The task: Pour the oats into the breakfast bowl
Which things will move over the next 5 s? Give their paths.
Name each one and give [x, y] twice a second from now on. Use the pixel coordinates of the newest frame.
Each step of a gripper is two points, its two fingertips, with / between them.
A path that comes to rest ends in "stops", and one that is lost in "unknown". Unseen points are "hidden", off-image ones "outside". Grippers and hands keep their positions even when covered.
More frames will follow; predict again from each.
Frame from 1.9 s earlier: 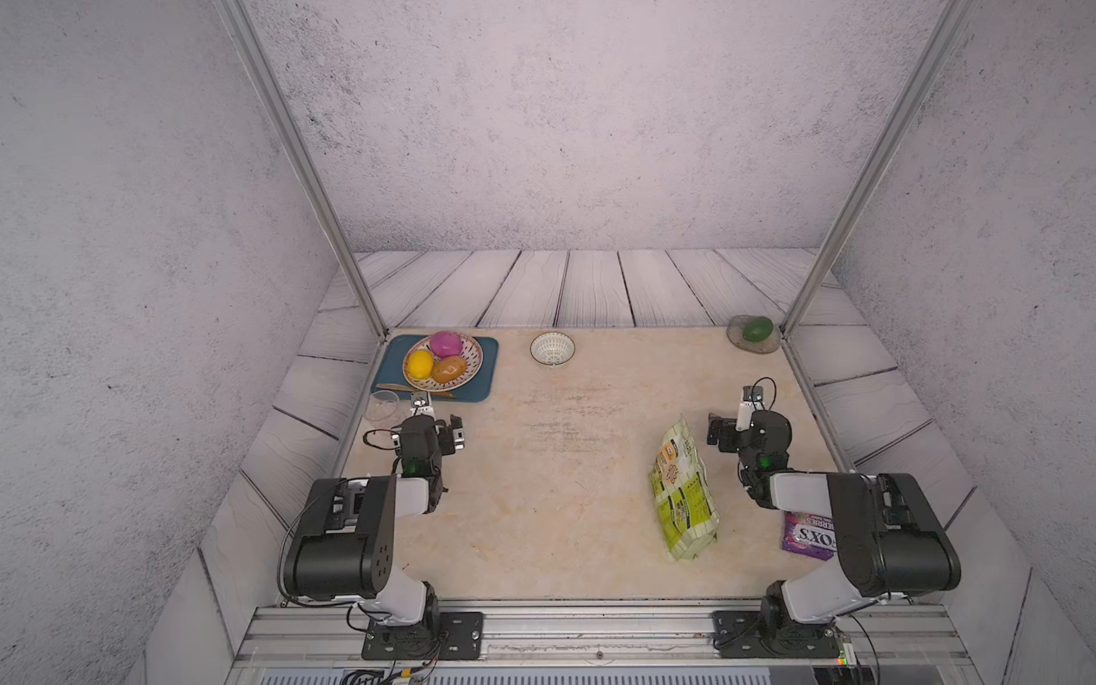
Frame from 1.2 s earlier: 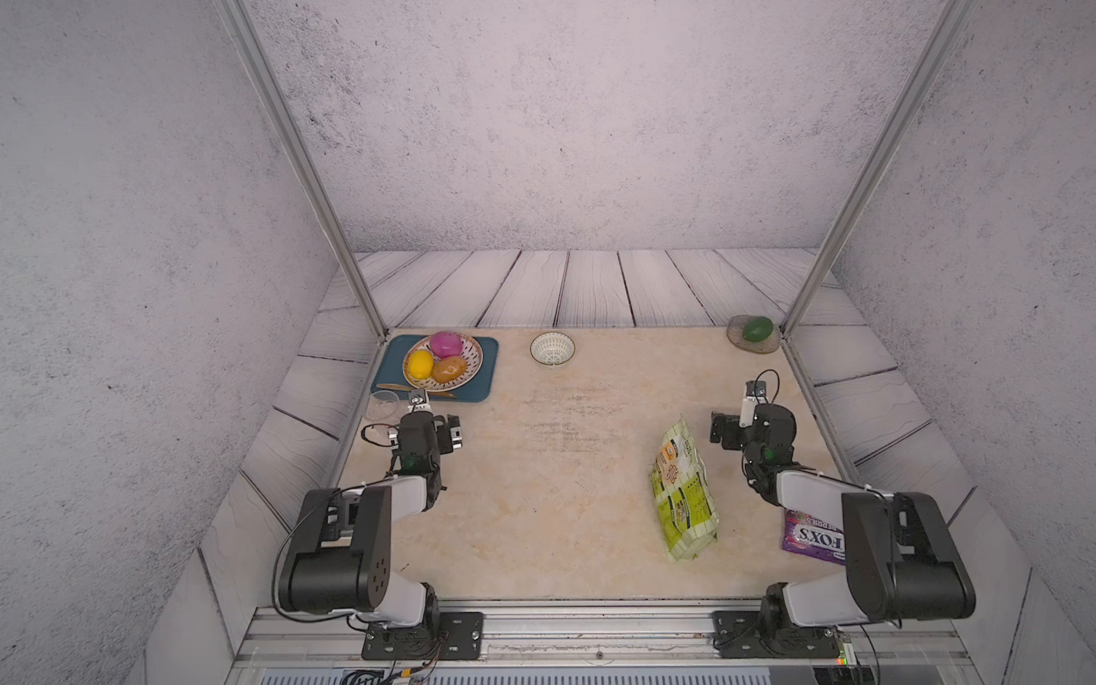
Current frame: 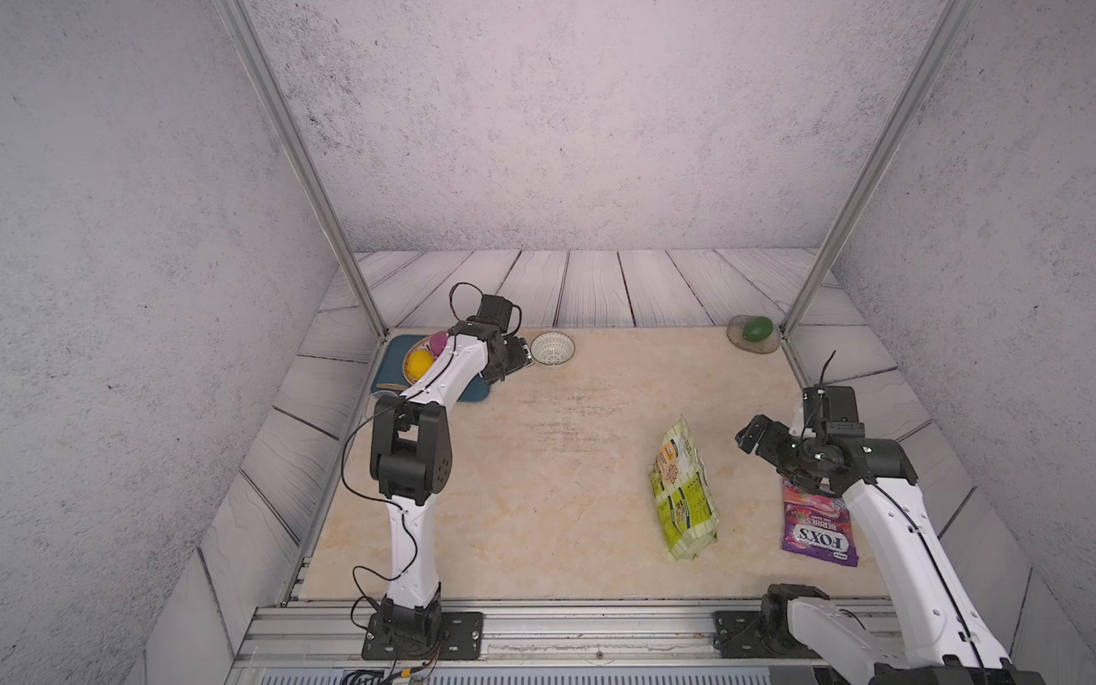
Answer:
white patterned bowl: [551, 348] [551, 348] [548, 349] [553, 384] [559, 404] [567, 414] [574, 423] stops
robot's left gripper: [500, 375]/[528, 362] [517, 371]/[536, 355] [529, 374]/[539, 366] [530, 384]/[532, 382] [541, 475]/[544, 474] [562, 440]/[564, 439] [557, 438]/[560, 437] [542, 436]/[565, 429] [548, 425]/[572, 415] [559, 426]/[581, 414] [572, 414]/[594, 401]
robot's right gripper: [740, 435]/[781, 464] [746, 435]/[788, 465] [742, 431]/[784, 459] [739, 423]/[781, 450] [722, 427]/[760, 452] [719, 449]/[761, 472] [707, 464]/[744, 475] [708, 456]/[729, 462] [699, 457]/[712, 459] [696, 465]/[704, 465] [683, 452]/[684, 452]

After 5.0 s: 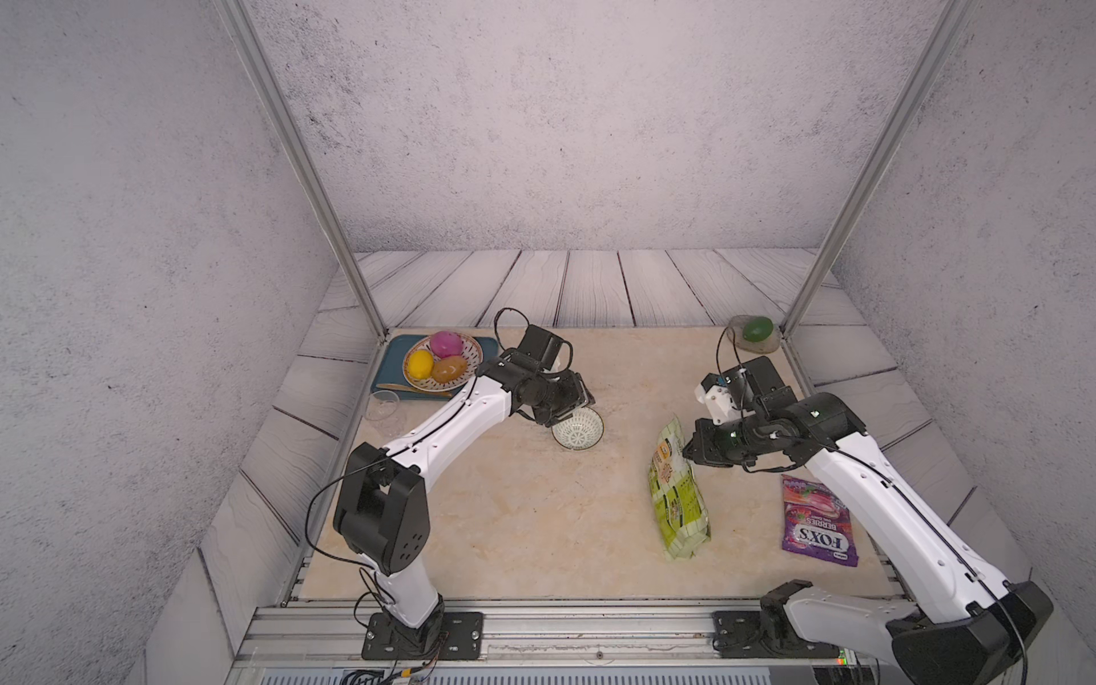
robot's left gripper: [572, 414]/[594, 401] [593, 405]/[615, 393] [639, 421]/[664, 415] [642, 427]/[667, 421] [653, 431]/[677, 426] [661, 444]/[684, 441] [668, 449]/[687, 446] [677, 449]/[687, 447] [679, 450]/[687, 449] [686, 452]/[689, 452] [671, 455]/[672, 455]
robot's right gripper: [683, 452]/[684, 452] [687, 434]/[687, 434] [709, 466]/[721, 468] [699, 456]/[709, 457] [695, 466]/[703, 467] [690, 465]/[690, 465] [686, 462]/[686, 463] [685, 461]/[685, 461] [690, 460]/[690, 460] [689, 461]/[690, 461] [710, 460]/[710, 460]

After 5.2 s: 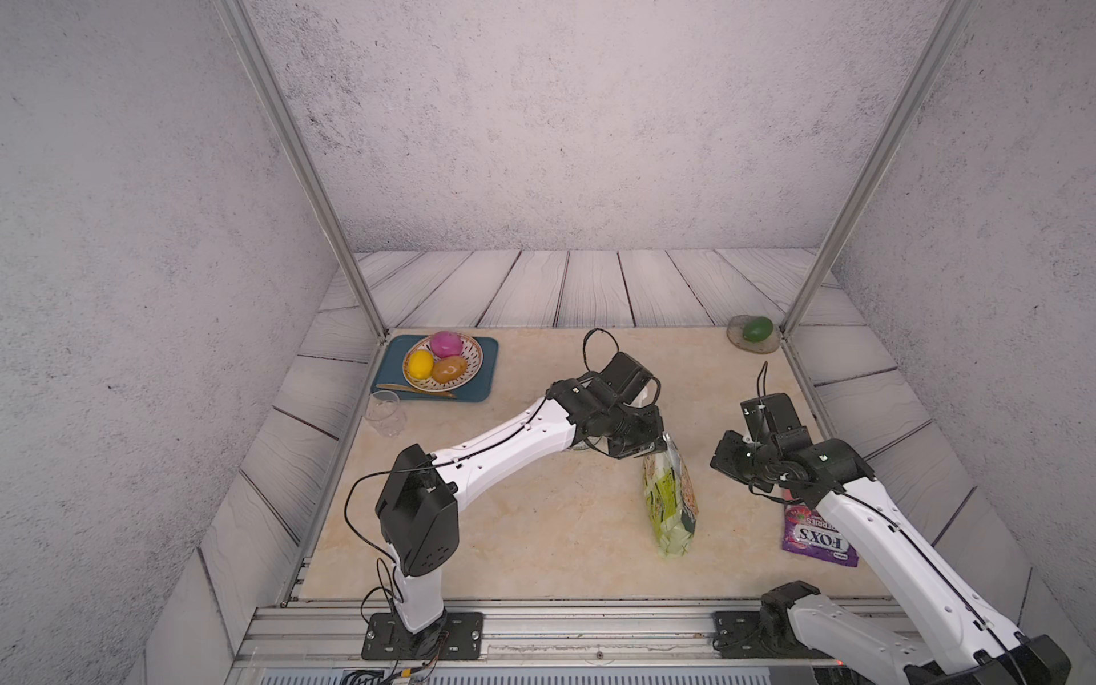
robot's right gripper: [718, 456]/[718, 457] [692, 442]/[704, 449] [674, 452]/[684, 457] [678, 460]/[682, 462] [683, 461]/[683, 461] [681, 462]/[682, 462] [677, 460]/[677, 460] [676, 460]/[676, 460] [677, 459]/[678, 460] [679, 458]/[679, 459] [708, 465]/[708, 465]

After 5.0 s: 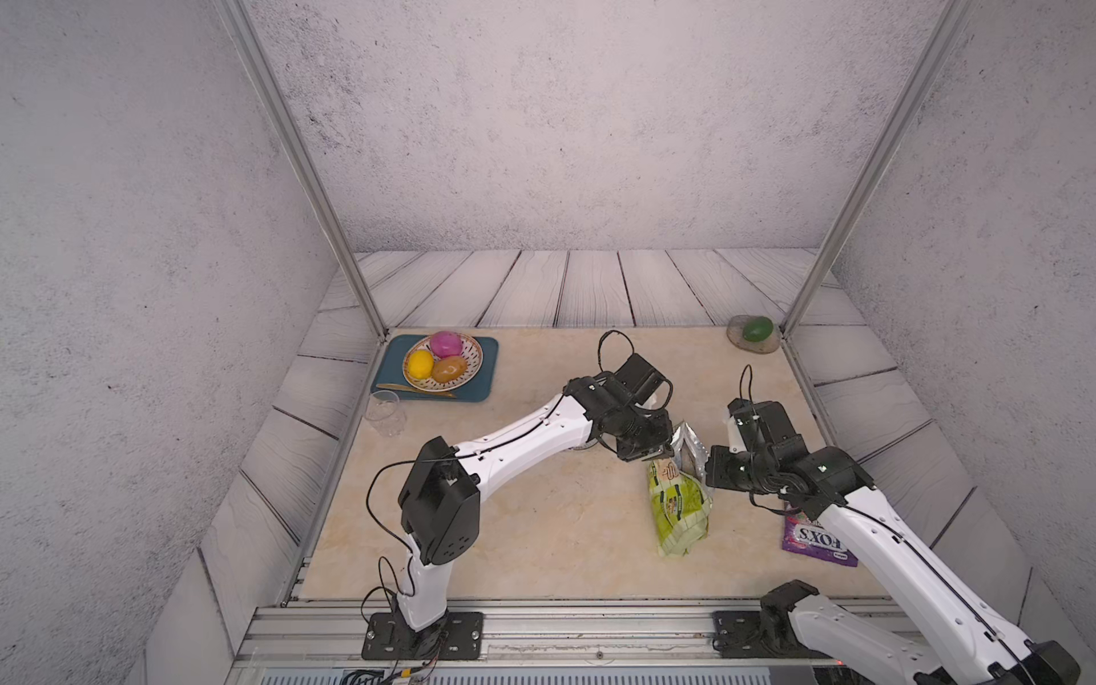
green oats bag: [678, 490] [687, 475] [675, 445] [668, 432] [659, 431] [655, 426] [651, 424] [647, 421] [648, 413] [655, 412] [657, 420]
robot's left gripper: [671, 454]/[672, 454] [669, 425]/[669, 425] [655, 396]/[655, 396] [648, 391]/[648, 391] [641, 393]/[641, 393] [637, 396]/[637, 396] [631, 400]/[631, 400] [629, 400]/[630, 400] [614, 383]/[614, 383] [594, 370]/[613, 362] [520, 386]/[541, 372]
robot's right gripper: [708, 465]/[709, 465] [737, 432]/[738, 432] [722, 395]/[722, 395] [709, 377]/[729, 382] [701, 449]/[737, 460] [660, 472]/[697, 474] [644, 455]/[681, 447] [644, 444]/[668, 438] [663, 429]/[670, 427] [689, 442]/[696, 439] [689, 434]/[695, 428]

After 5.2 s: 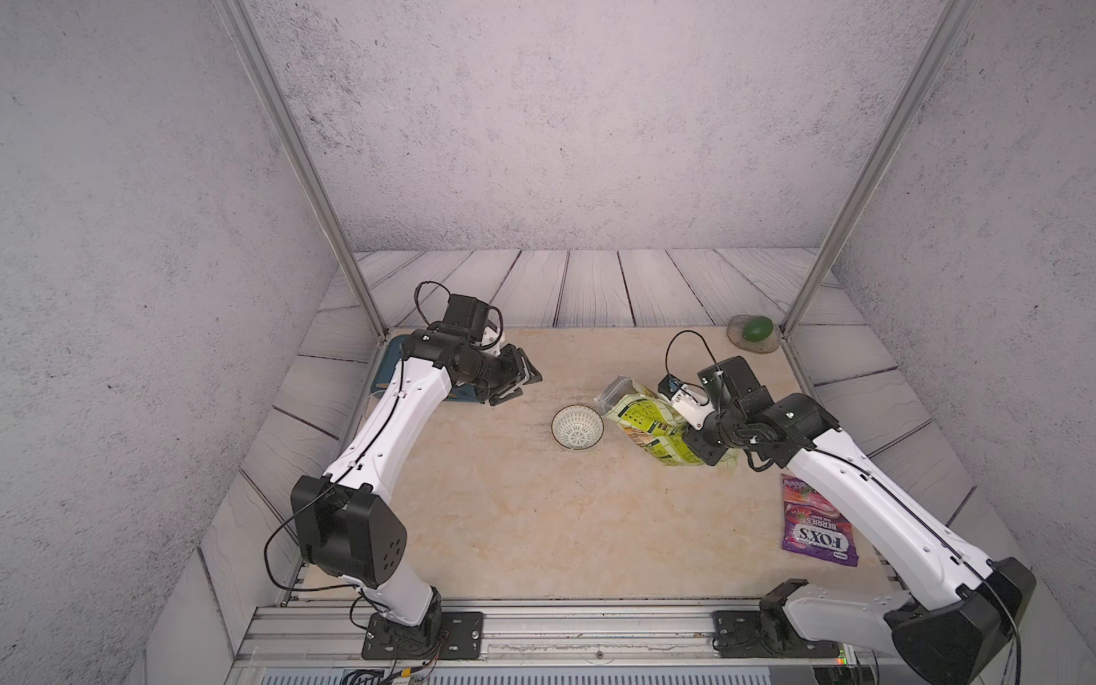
green oats bag: [658, 423] [655, 422] [652, 422] [649, 422] [645, 424] [641, 426] [646, 426] [650, 425] [644, 418] [639, 412] [633, 405]
robot's left gripper: [522, 392]/[541, 378] [552, 404]/[569, 391] [575, 415]/[592, 400] [588, 417]/[604, 402] [609, 419]/[610, 418] [598, 440]/[599, 440] [591, 439]/[604, 429] [553, 418]/[572, 403] [524, 434]/[541, 417] stops
robot's right gripper: [686, 431]/[692, 425] [679, 420]/[684, 413] [684, 432]/[689, 425] [679, 426]/[684, 420] [680, 426]/[685, 419] [672, 425]/[676, 417] [676, 425]/[680, 417] [683, 419]/[686, 411] [673, 408]/[674, 400] [659, 395]/[660, 387] [654, 392]/[653, 384]

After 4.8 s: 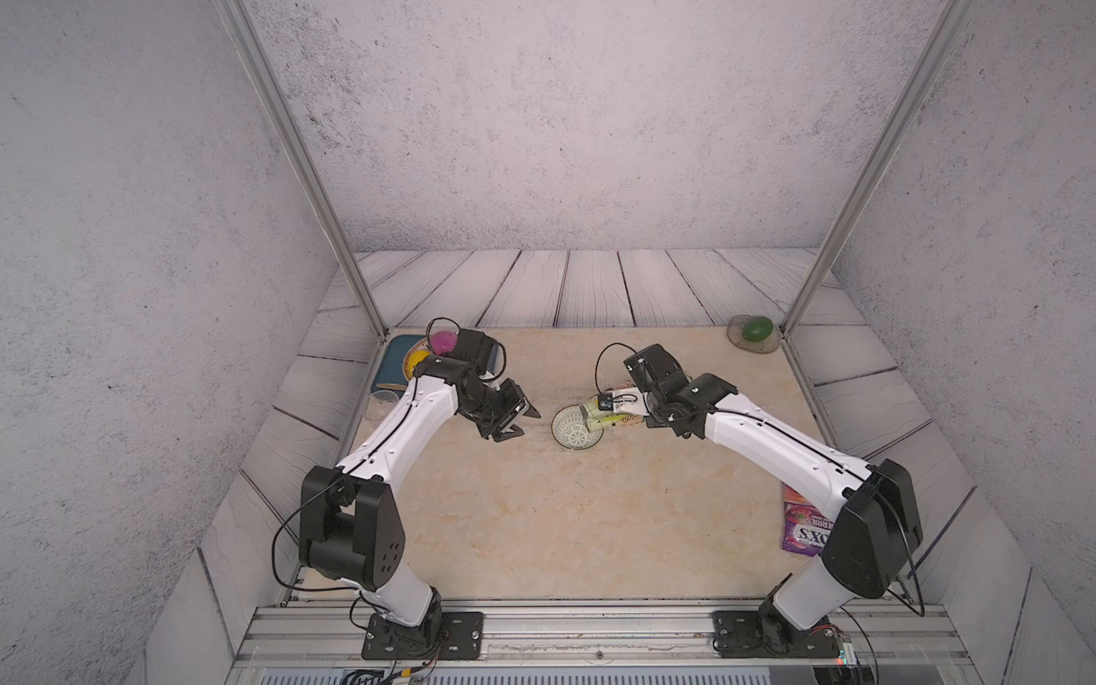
green oats bag: [635, 408] [629, 402] [623, 398] [620, 395] [620, 394] [615, 391] stops
robot's right gripper: [656, 393]/[655, 385] [647, 386]/[646, 378] [640, 383]/[638, 376] [634, 380]/[631, 374] [638, 380]/[635, 374] [632, 377]/[629, 371] [627, 383]/[624, 378] stops

